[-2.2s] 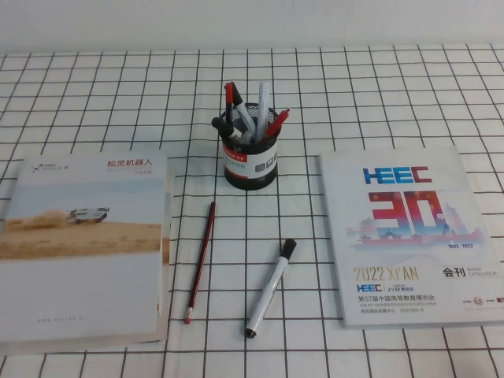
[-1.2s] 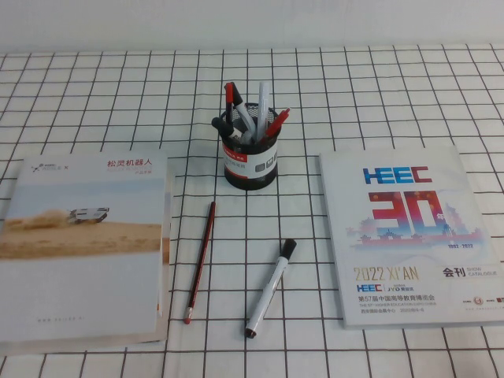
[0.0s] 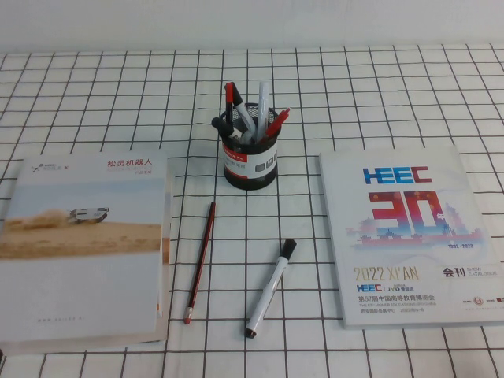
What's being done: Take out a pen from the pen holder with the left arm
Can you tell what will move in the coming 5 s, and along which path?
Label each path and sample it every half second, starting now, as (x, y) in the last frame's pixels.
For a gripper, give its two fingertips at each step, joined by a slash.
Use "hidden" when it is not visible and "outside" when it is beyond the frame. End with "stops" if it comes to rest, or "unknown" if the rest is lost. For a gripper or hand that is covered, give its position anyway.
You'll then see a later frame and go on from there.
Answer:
black robot gripper: outside outside outside outside (47, 183)/(52, 190) (151, 199)/(158, 205) (164, 216)/(174, 222) (159, 184)/(191, 192) (175, 142)/(211, 145) (202, 111)/(236, 109) (208, 114)/(234, 110)

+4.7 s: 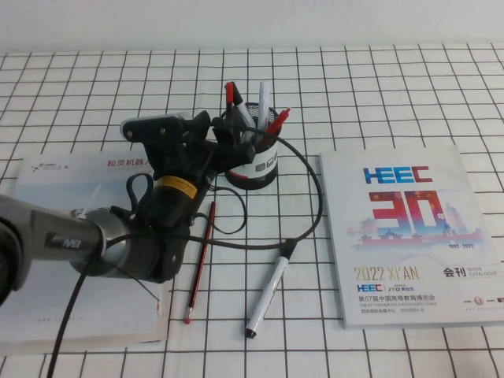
white marker with black cap: (239, 144) (239, 144) (239, 144) (238, 139) (220, 162) (202, 184) (191, 210) (205, 251) (216, 282) (214, 275) (214, 269)
black robot gripper: (205, 113)/(238, 109) (209, 114)/(232, 111) (214, 114)/(228, 112) (217, 109)/(231, 106) (205, 128)/(219, 127) (193, 147)/(207, 147) (188, 169)/(202, 171) (208, 206)/(223, 212) (224, 236)/(241, 244) (227, 234)/(243, 241) (229, 231)/(246, 238)

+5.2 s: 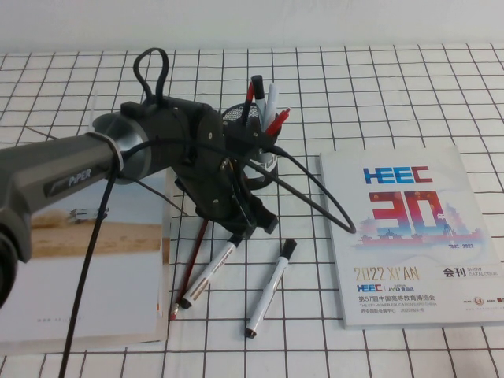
black robot gripper: (231, 229)/(247, 236) (202, 222)/(226, 225) (163, 235)/(187, 235) (126, 264)/(146, 264) (113, 264)/(125, 268) (50, 231)/(64, 237) outside outside outside outside outside

